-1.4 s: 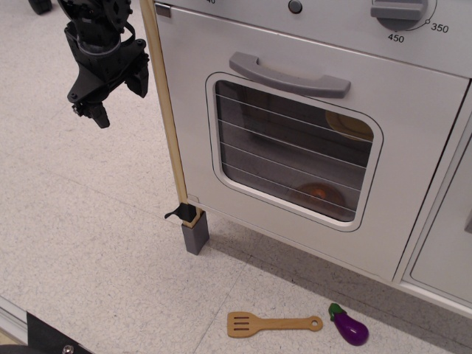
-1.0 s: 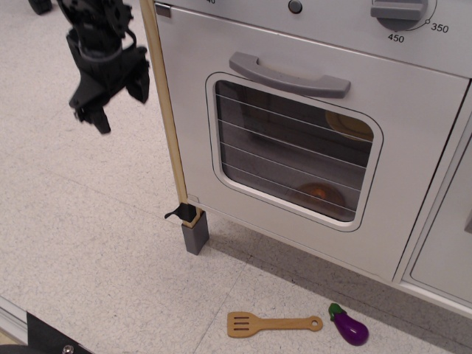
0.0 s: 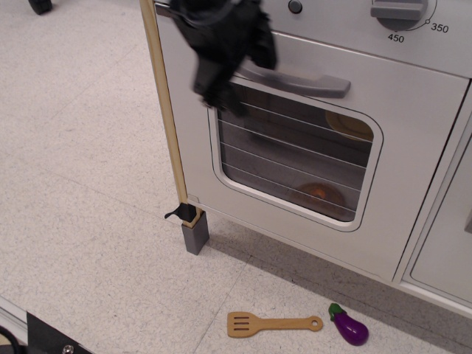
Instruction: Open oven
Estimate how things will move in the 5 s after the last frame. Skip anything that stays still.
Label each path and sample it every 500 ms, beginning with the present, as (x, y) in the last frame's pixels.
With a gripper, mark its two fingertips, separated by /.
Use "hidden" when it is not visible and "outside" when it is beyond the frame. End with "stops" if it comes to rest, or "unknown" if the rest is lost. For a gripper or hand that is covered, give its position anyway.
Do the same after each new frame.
white oven door with window: (296, 146) (294, 151) (291, 156) (264, 182) (254, 188) (255, 187) (248, 191) (175, 207) (130, 204) (114, 200) (114, 200)
black robot gripper: (241, 115)/(271, 68) (247, 128)/(276, 77) (254, 140)/(281, 86) (199, 153)/(237, 104) (164, 123)/(199, 72) (243, 124)/(279, 80) (257, 197)/(307, 144) (131, 188)/(192, 148) (57, 165)/(124, 132) (61, 138)/(127, 102) (103, 139)/(164, 100)

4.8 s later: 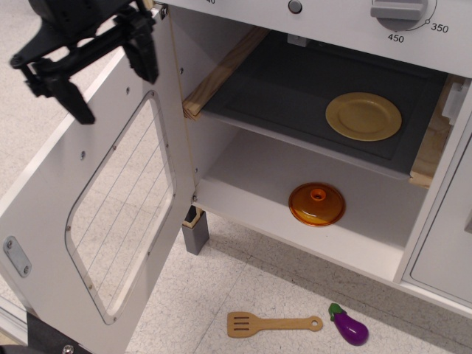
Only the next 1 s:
black robot gripper: (89, 122)/(152, 81) (123, 166)/(182, 130) (143, 192)/(201, 159)

